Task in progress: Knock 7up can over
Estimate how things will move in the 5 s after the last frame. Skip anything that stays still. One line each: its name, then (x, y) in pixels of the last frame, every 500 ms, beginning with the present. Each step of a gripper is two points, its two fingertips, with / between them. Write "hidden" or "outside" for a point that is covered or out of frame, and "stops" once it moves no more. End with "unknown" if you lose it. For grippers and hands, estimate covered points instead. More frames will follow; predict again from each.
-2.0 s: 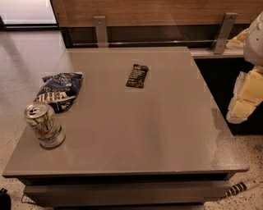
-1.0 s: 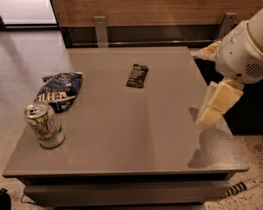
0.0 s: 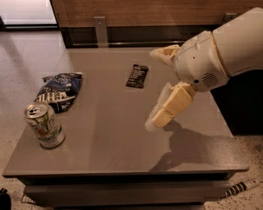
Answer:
robot gripper: (149, 127)/(151, 54) (148, 127)/(152, 53) (135, 125)/(141, 55) (119, 126)/(125, 60) (104, 135)/(111, 71) (90, 144)/(96, 81) (77, 149)/(85, 87) (74, 150)/(82, 88) (66, 152)/(75, 91) (52, 153)/(62, 92) (37, 148)/(46, 98)

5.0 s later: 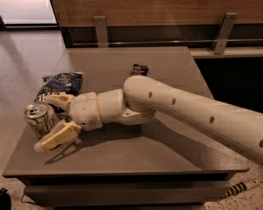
7up can: (45, 125) (44, 123) (43, 123) (42, 124) (42, 123) (46, 112) (53, 99) (60, 96) (66, 99) (71, 105) (75, 112)
robot gripper: (37, 148)/(46, 98) (33, 136)/(42, 106) (32, 134)/(41, 107) (31, 135)/(40, 107) (31, 133)/(40, 106) (35, 124)/(44, 97) (43, 112)/(50, 84) (51, 111)/(57, 83) (57, 115)/(62, 87) (63, 121)/(68, 93) (68, 128)/(72, 100)

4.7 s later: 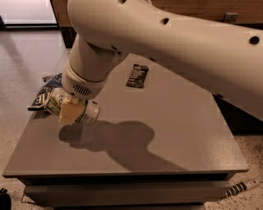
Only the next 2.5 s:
7up can: (72, 107) (76, 114) (77, 122) (76, 127) stops
robot gripper: (65, 123)/(70, 96) (69, 130)/(74, 103) (70, 138)/(74, 111) (70, 144)/(73, 118) stops

